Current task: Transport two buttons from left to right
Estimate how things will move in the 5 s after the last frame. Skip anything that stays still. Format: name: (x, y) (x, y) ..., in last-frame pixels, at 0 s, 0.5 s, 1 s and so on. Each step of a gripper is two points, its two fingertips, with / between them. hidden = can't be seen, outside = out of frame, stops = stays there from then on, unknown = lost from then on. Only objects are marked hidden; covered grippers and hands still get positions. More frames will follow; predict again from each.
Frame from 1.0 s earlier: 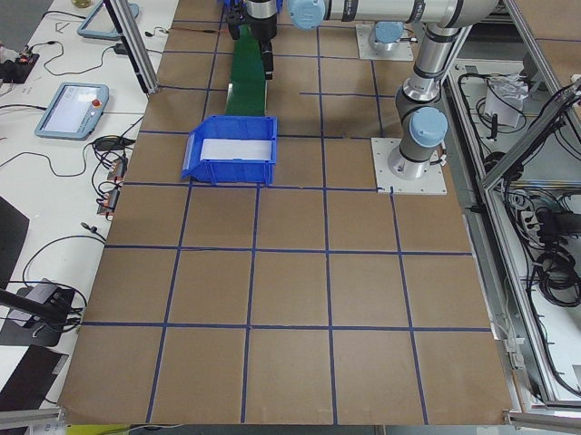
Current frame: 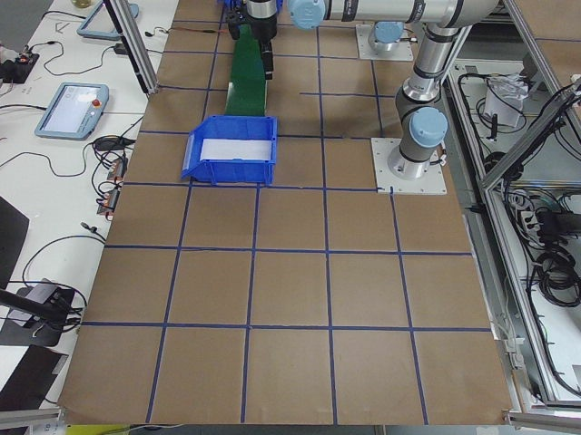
robot's right gripper: (257, 21)/(242, 21) (251, 11)/(244, 10) outside outside outside outside outside outside outside outside outside

